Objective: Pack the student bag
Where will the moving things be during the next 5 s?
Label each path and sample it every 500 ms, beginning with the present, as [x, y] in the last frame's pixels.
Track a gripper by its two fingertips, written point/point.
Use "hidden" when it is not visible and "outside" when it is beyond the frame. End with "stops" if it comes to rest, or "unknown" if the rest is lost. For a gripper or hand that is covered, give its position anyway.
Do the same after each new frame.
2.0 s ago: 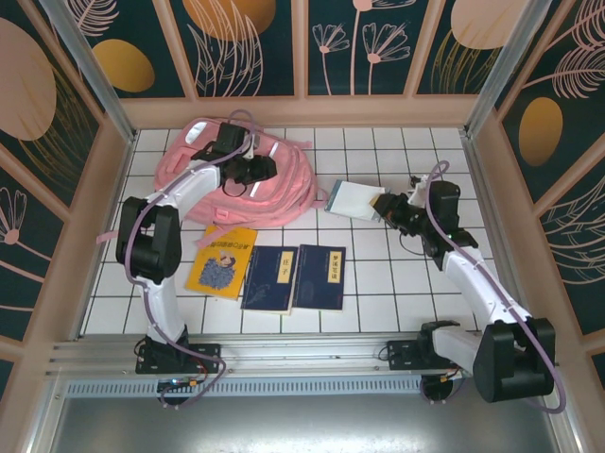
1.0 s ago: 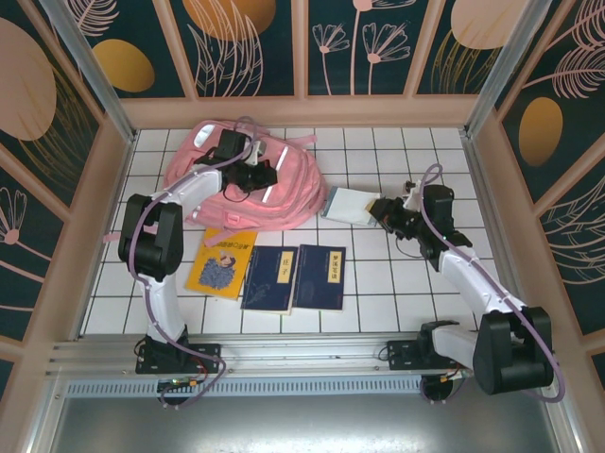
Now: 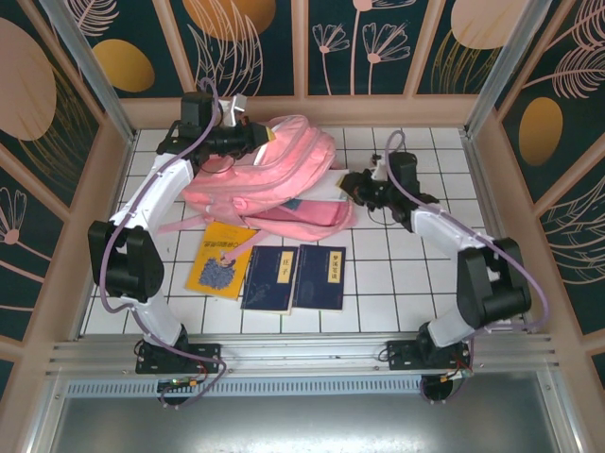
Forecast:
white and teal notebook: [316, 185] [302, 185] [289, 185] [288, 185] hidden hidden hidden hidden hidden hidden hidden
navy book with four-character title: [320, 277] [321, 278] [322, 279] [322, 279] [322, 279] [322, 279] [322, 279] [322, 275] [327, 266] [326, 234] [324, 216]
robot's left gripper: [273, 136]/[273, 136] [276, 129]/[276, 129] [270, 125]/[270, 125] [270, 127]/[270, 126] [279, 150]/[290, 143] [291, 235]/[296, 235] [294, 266]/[294, 266] [295, 265]/[295, 265] [291, 261]/[299, 261] [298, 223]/[316, 221] [317, 204]/[318, 204]
robot's right gripper: [339, 185]/[341, 187] [281, 173]/[282, 176] [259, 168]/[273, 181] [323, 167]/[340, 180] [333, 215]/[353, 222] [342, 260]/[358, 270] [337, 261]/[353, 271] [334, 260]/[343, 267] [341, 257]/[343, 258] [343, 217]/[345, 218] [341, 202]/[345, 206]

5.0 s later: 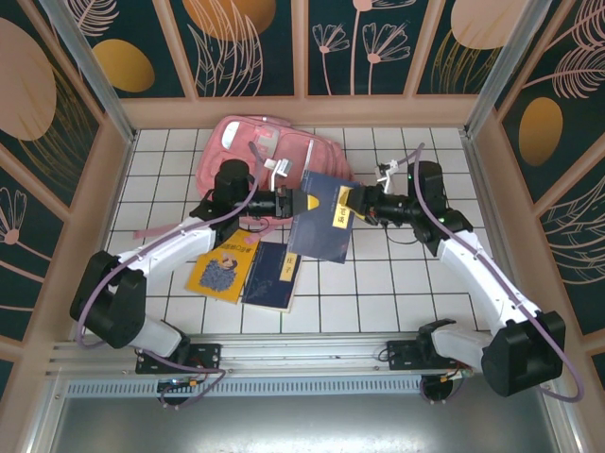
pink backpack: [276, 170] [276, 170] [276, 170] [276, 170] [276, 170] [276, 170] [276, 170] [276, 170] [277, 170] [281, 170] [297, 174]
navy book with four-character title: [324, 216] [320, 180] [306, 138] [314, 144] [364, 167] [398, 186] [398, 195] [391, 202] [387, 208] [391, 205] [399, 198]
robot's left gripper: [317, 204]/[318, 204] [310, 166]/[310, 165] [292, 132]/[291, 131] [291, 139]/[291, 136] [296, 116]/[311, 112] [305, 165]/[321, 160] [304, 167]/[320, 162] [304, 173]/[317, 168] [309, 171]/[317, 168] [316, 170]/[316, 170] [292, 132]/[293, 132]
robot's right gripper: [341, 201]/[345, 205] [333, 188]/[342, 202] [321, 163]/[320, 172] [322, 150]/[322, 151] [388, 165]/[390, 166] [407, 191]/[409, 192] [403, 198]/[405, 200] [398, 204]/[400, 206] [393, 210]/[395, 212] [398, 206]/[400, 208] [405, 199]/[407, 201]

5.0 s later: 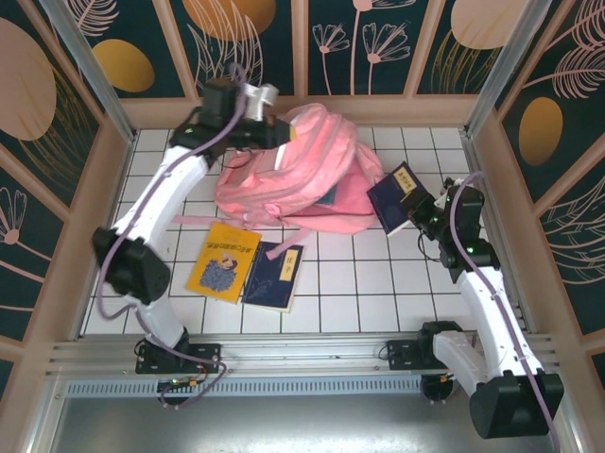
pink backpack: [297, 174] [302, 178] [307, 181] [305, 177] [302, 167] [311, 173] stops
navy book with four-character title: [399, 198] [365, 196] [330, 193] [319, 187] hidden hidden hidden hidden hidden hidden hidden
navy book with two-character title: [273, 277] [273, 277] [273, 277] [273, 277] [273, 277] [273, 277] [273, 277] [274, 277] [298, 268] [300, 267] [292, 268]
robot's left gripper: [293, 133]/[294, 133] [290, 126]/[290, 126] [303, 126]/[303, 126] [303, 125]/[303, 125] [301, 116]/[301, 116] [286, 113]/[297, 108] [237, 193]/[252, 186] [237, 258]/[251, 251] [252, 276]/[267, 270] [265, 276]/[280, 270] [267, 276]/[282, 269]
robot's right gripper: [406, 199]/[407, 201] [381, 191]/[382, 193] [330, 190]/[331, 192] [288, 168]/[299, 179] [341, 153]/[359, 167] [366, 170]/[386, 181] [292, 249]/[306, 245] [281, 289]/[281, 289] [314, 267]/[318, 266] [312, 257]/[329, 256] [305, 266]/[313, 266]

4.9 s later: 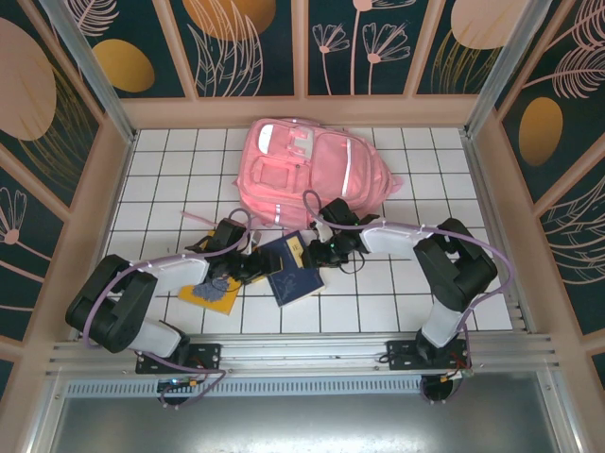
navy book with two-character title: [291, 268] [296, 266] [298, 258] [290, 229] [283, 206] [282, 205] [282, 195] [283, 170] [285, 145] [304, 145] [414, 174]
robot's left gripper: [267, 275]/[282, 269] [267, 276]/[281, 269] [253, 255]/[272, 249] [263, 215]/[277, 207] [274, 197]/[274, 194] [273, 197]/[273, 197] [269, 193]/[270, 192] [263, 147]/[262, 146] [270, 146]/[269, 145] [279, 151]/[278, 144] [331, 140]/[344, 134]
robot's right gripper: [305, 266]/[315, 265] [304, 264]/[304, 264] [308, 254]/[308, 254] [309, 217]/[309, 217] [306, 206]/[306, 206] [308, 205]/[309, 205] [314, 189]/[331, 193] [308, 209]/[315, 207] [302, 166]/[305, 166] [315, 157]/[316, 158] [428, 181]/[430, 183]

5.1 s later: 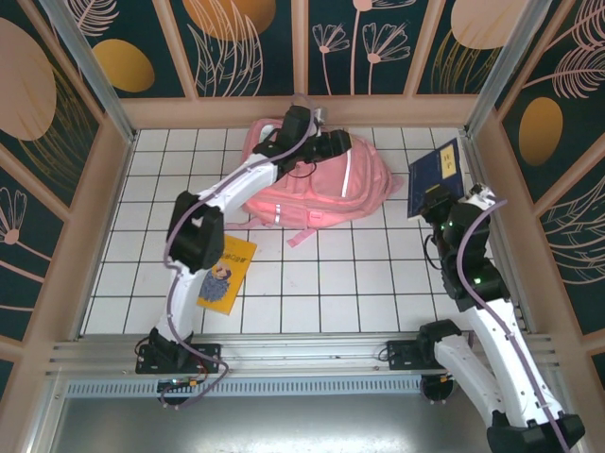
pink backpack: [314, 174] [314, 174] [314, 174] [312, 174] [307, 175] [309, 183] [313, 186] [316, 189] [320, 192] stops
navy book with two-character title: [436, 179] [432, 193] [426, 199] [420, 199] [394, 193] [357, 201] hidden hidden hidden hidden hidden
robot's left gripper: [335, 148]/[349, 142] [346, 167]/[357, 163] [352, 175]/[356, 173] [346, 157]/[347, 157] [320, 137]/[320, 137] [327, 141]/[327, 141] [322, 137]/[323, 137] [313, 127]/[314, 127] [280, 134]/[300, 129] [194, 239]/[221, 220] [190, 259]/[216, 239]
robot's right gripper: [436, 188]/[438, 191] [433, 201]/[435, 204] [428, 206]/[430, 208] [425, 206]/[427, 208] [397, 194]/[398, 196] [349, 199]/[350, 201] [303, 180]/[313, 194] [363, 177]/[376, 191] [391, 188]/[410, 202] [334, 214]/[356, 216] [299, 244]/[319, 240]

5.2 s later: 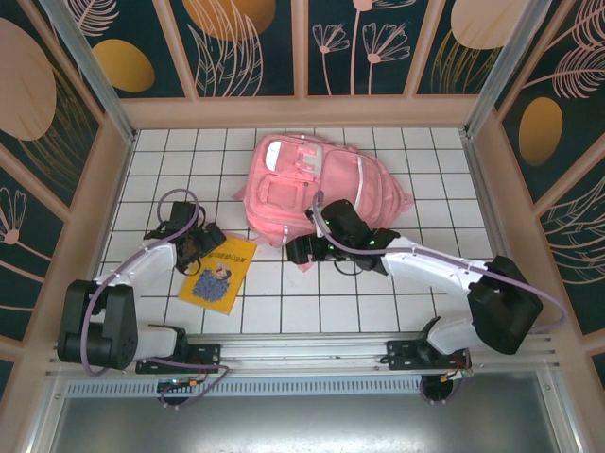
yellow picture book: [218, 273] [234, 277] [249, 282] [261, 286] [262, 284] [265, 271] [269, 250] [273, 228] [274, 200] [274, 171] [274, 154]
robot's left gripper: [190, 259]/[216, 239] [206, 270]/[228, 248] [234, 284]/[253, 268] [240, 282]/[254, 269] [240, 282]/[253, 270] [243, 280]/[258, 266] [235, 252]/[257, 241] [262, 214]/[268, 218] [275, 223]/[275, 224] [266, 188]/[267, 189] [267, 153]/[266, 153]
robot's right gripper: [289, 251]/[309, 245] [276, 261]/[296, 255] [273, 280]/[290, 277] [276, 270]/[290, 273] [271, 264]/[281, 269] [270, 271]/[275, 272] [276, 253]/[278, 253] [286, 221]/[287, 220] [302, 211]/[302, 209] [315, 201]/[324, 195] [320, 181]/[324, 178]

